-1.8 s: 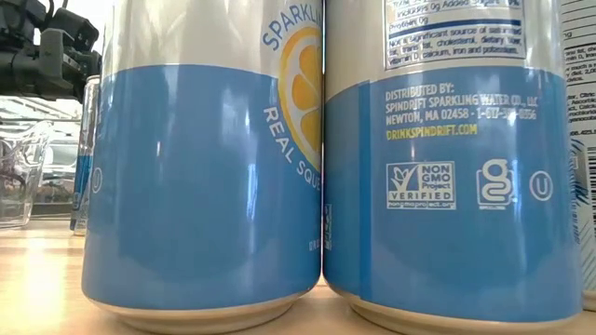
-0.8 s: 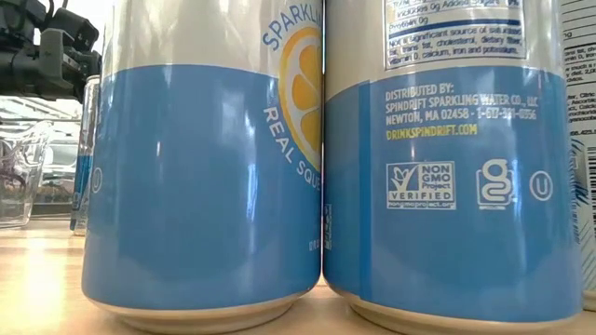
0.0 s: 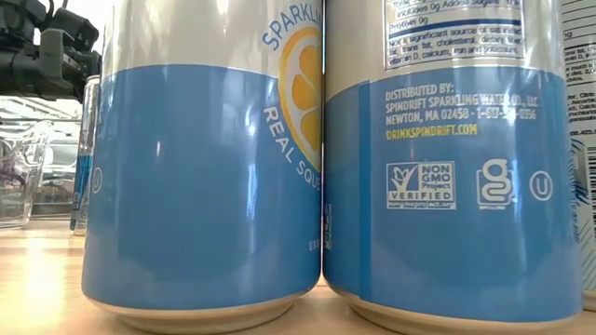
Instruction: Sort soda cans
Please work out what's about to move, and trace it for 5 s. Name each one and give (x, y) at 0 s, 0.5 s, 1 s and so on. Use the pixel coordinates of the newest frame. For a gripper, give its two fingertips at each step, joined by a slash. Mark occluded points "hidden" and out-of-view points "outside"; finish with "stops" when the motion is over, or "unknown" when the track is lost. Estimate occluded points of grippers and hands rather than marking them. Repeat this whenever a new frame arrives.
black robot gripper: (154, 84)/(140, 84) (154, 84)/(140, 84) (154, 84)/(140, 84) (154, 84)/(140, 84) (154, 84)/(140, 84) (154, 84)/(140, 84) (154, 84)/(140, 84) (156, 82)/(142, 82) (160, 77)/(146, 77) (169, 69)/(151, 69) (177, 65)/(158, 65)

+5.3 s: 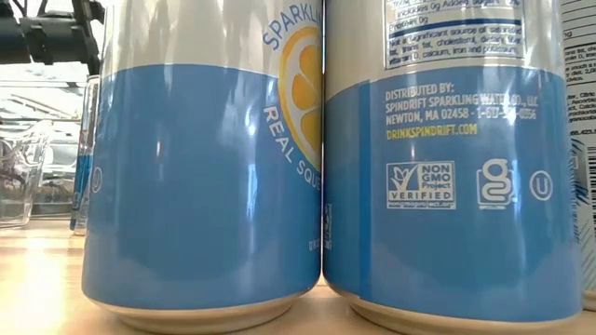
black robot gripper: (182, 65)/(163, 65) (182, 73)/(163, 73) (182, 74)/(163, 74) (185, 79)/(164, 79) (194, 91)/(167, 91) (173, 93)/(141, 101) (104, 49)/(63, 79) outside outside outside outside

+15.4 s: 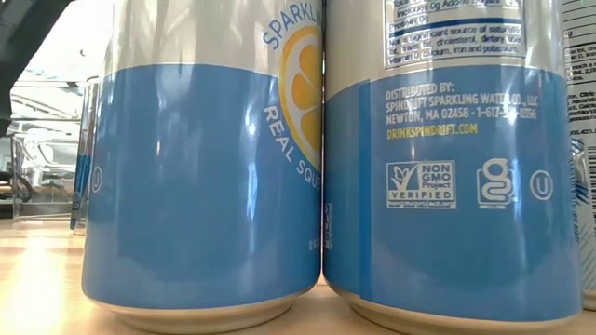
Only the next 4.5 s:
black robot gripper: outside outside outside outside outside (80, 136)/(97, 136) (65, 147)/(79, 148) (62, 151)/(77, 153) (67, 163)/(82, 164) (75, 175)/(90, 175)

